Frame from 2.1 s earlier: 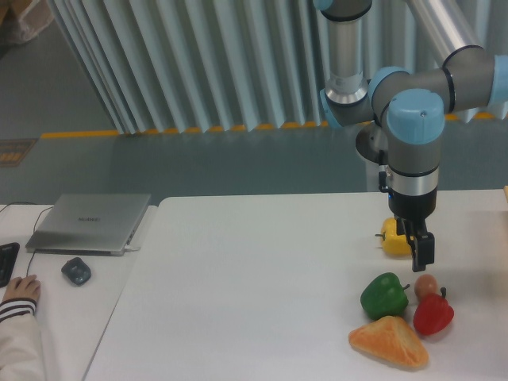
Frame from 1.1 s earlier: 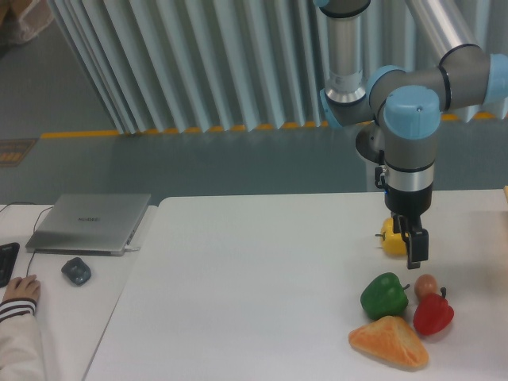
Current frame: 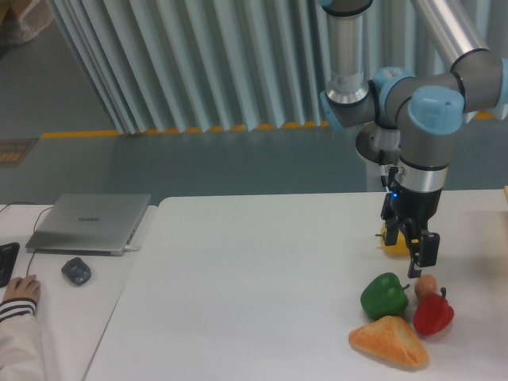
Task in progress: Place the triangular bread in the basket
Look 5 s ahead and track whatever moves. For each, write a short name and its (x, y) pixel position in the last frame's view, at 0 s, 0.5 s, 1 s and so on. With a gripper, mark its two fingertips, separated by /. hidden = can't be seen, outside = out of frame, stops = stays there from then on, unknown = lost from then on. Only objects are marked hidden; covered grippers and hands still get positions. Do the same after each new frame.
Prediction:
gripper: (407, 276)/(389, 246) (428, 280)/(400, 253) (421, 292)/(390, 269) (420, 299)/(380, 282) (421, 309)/(376, 299) (406, 316)/(362, 305) (396, 321)/(353, 310) (400, 326)/(356, 316) (411, 335)/(367, 324) (415, 338)/(371, 327) (398, 337)/(386, 334)

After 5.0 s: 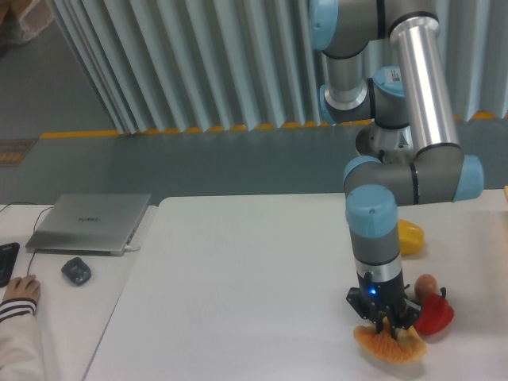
triangular bread: (390, 343) (391, 325) (402, 303) (446, 293) (484, 279) (506, 258) hidden hidden hidden hidden hidden
gripper: (398, 337)/(386, 334) (398, 322)/(382, 318) (409, 297)/(394, 288) (439, 290)/(428, 278) (493, 277)/(485, 264) outside outside outside outside outside (483, 272)/(470, 238)

